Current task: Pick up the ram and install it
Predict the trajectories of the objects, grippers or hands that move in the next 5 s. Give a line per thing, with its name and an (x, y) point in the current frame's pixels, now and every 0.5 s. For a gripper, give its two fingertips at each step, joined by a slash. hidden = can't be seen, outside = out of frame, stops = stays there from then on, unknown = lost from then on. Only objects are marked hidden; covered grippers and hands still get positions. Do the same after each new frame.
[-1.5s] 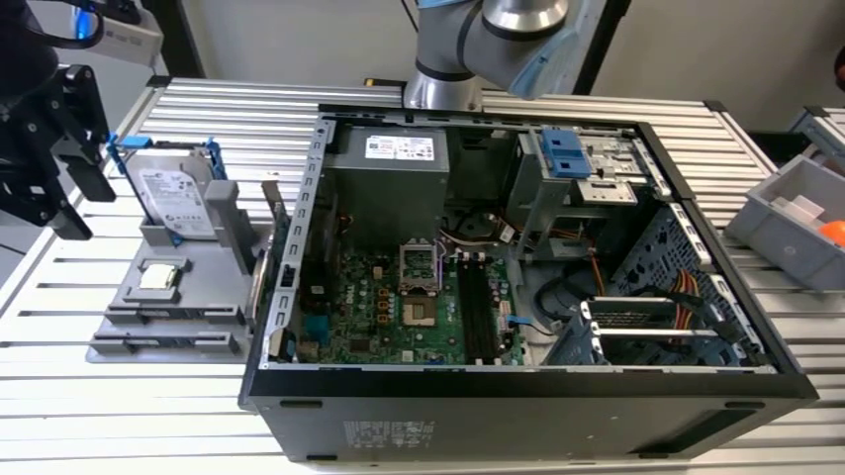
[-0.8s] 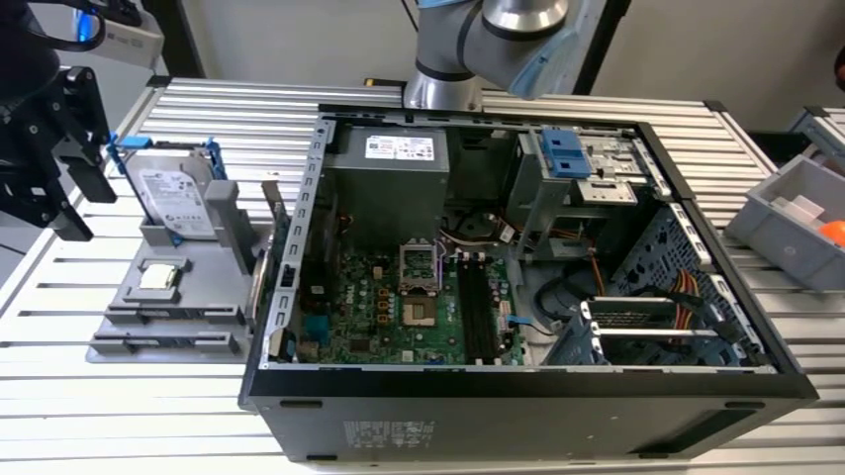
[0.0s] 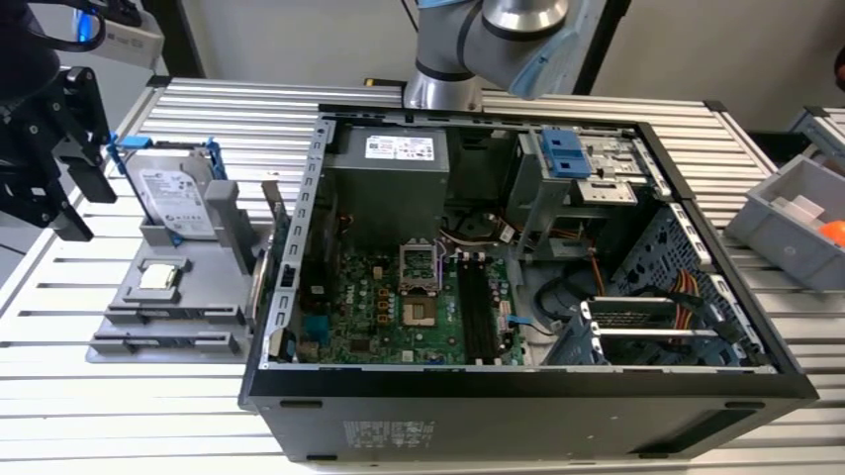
gripper: (109, 171)/(57, 250) (109, 171)/(57, 250) (110, 172)/(58, 251) (110, 174)/(59, 253) (110, 177)/(59, 255) (109, 180)/(59, 258) (109, 182)/(59, 260) (108, 184)/(58, 262) (106, 187)/(56, 265) (103, 189)/(52, 267) (98, 190)/(46, 268)

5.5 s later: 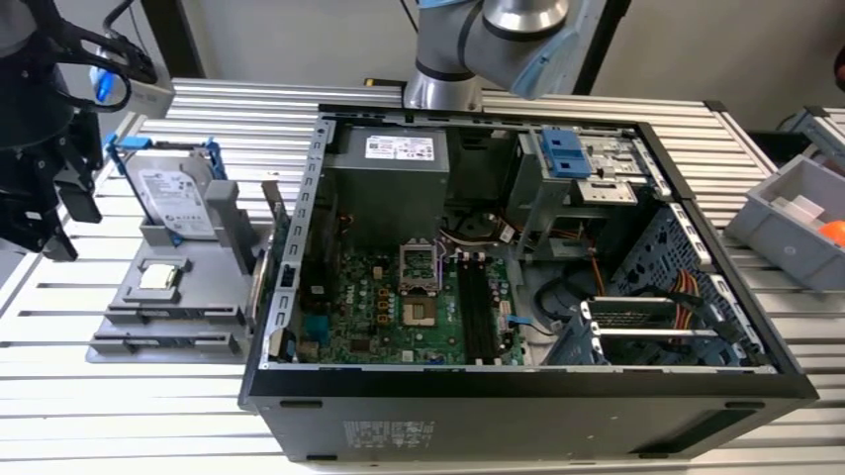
gripper: (95, 192)/(43, 269) (95, 193)/(44, 270) (96, 194)/(46, 272) (106, 197)/(59, 275) (114, 203)/(69, 280) (120, 208)/(73, 284) (127, 212)/(76, 288) (131, 214)/(83, 290) (133, 217)/(88, 293) stops

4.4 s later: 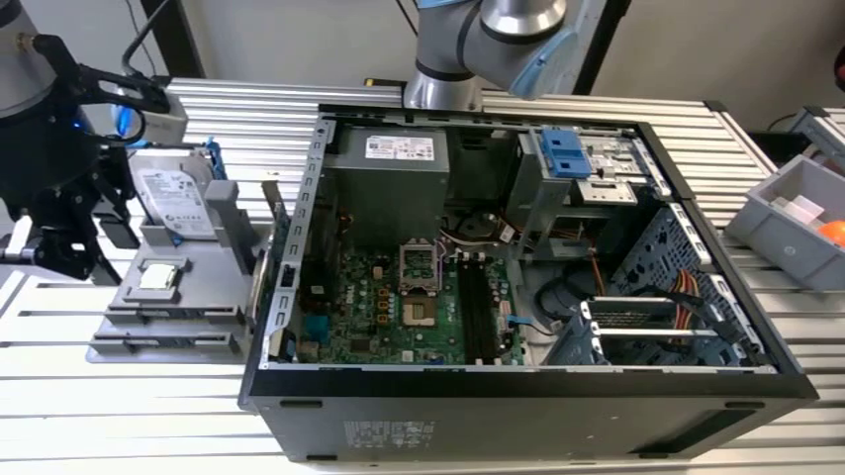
gripper: (132, 220)/(92, 296) (132, 221)/(92, 297) (133, 228)/(94, 304) (136, 236)/(98, 313) (140, 242)/(102, 318) (145, 247)/(106, 323) (151, 252)/(111, 327) (157, 258)/(118, 333) (161, 264)/(122, 338) (165, 270)/(127, 344) (169, 275)/(132, 349)

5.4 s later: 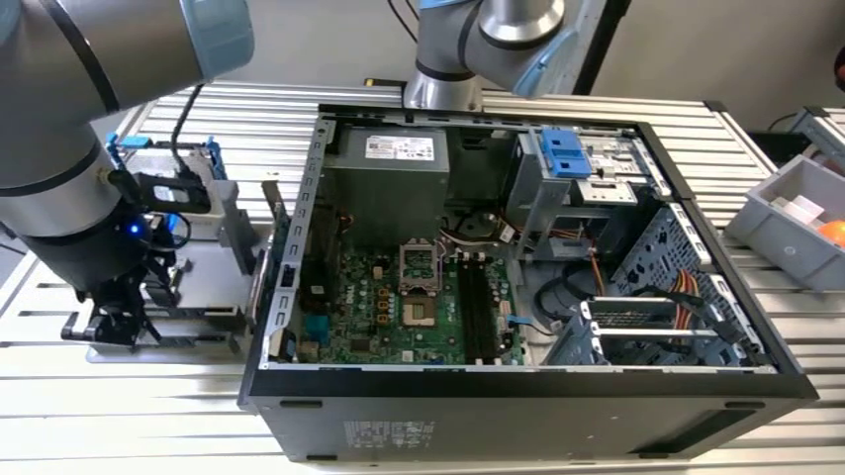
gripper: (171, 281)/(135, 354) (175, 286)/(140, 359) (179, 291)/(145, 363) (181, 296)/(147, 368) (181, 299)/(148, 372) stops

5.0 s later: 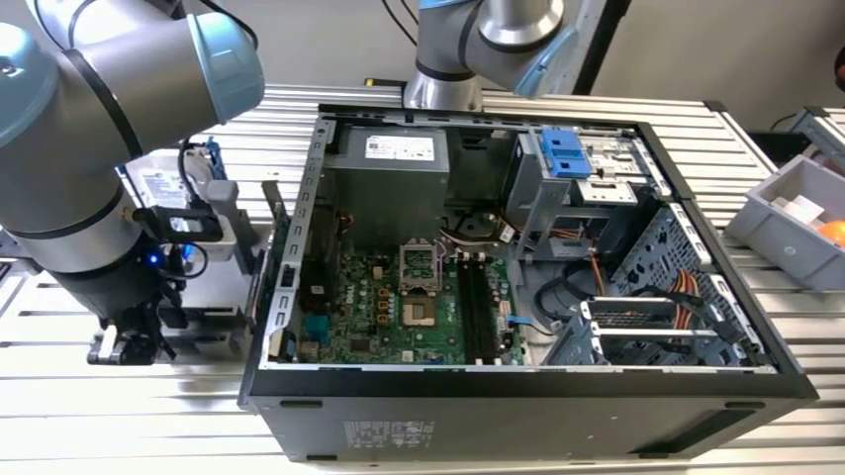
gripper: (181, 302)/(151, 375) (171, 342)/(171, 342) stops

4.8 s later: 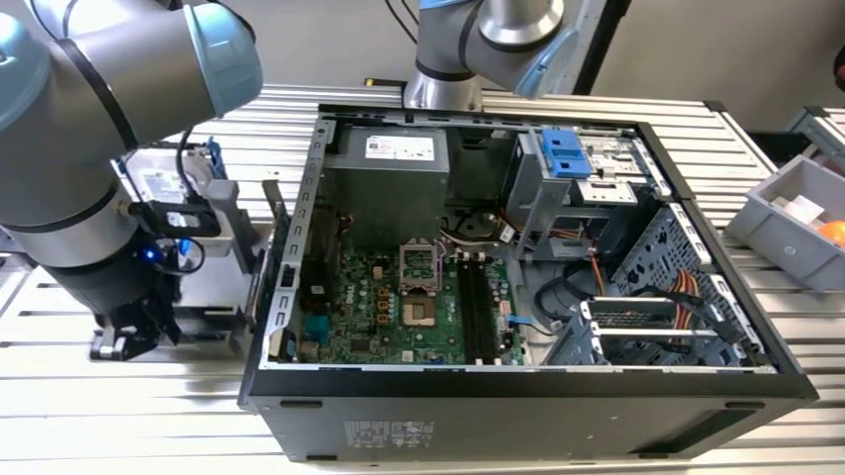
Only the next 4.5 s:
RAM stick: (160, 338) (155, 334) (151, 330) (148, 327) (146, 325) (144, 322) (141, 319) (138, 317) (136, 315) (132, 311)
gripper: (169, 339)/(169, 339) (166, 336)/(166, 336) (163, 331)/(163, 331) (160, 328)/(160, 328) (158, 325)/(158, 325) (156, 323)/(156, 323) (155, 320)/(155, 320) (153, 318)/(153, 318) (151, 316)/(151, 316) (148, 311)/(148, 311)

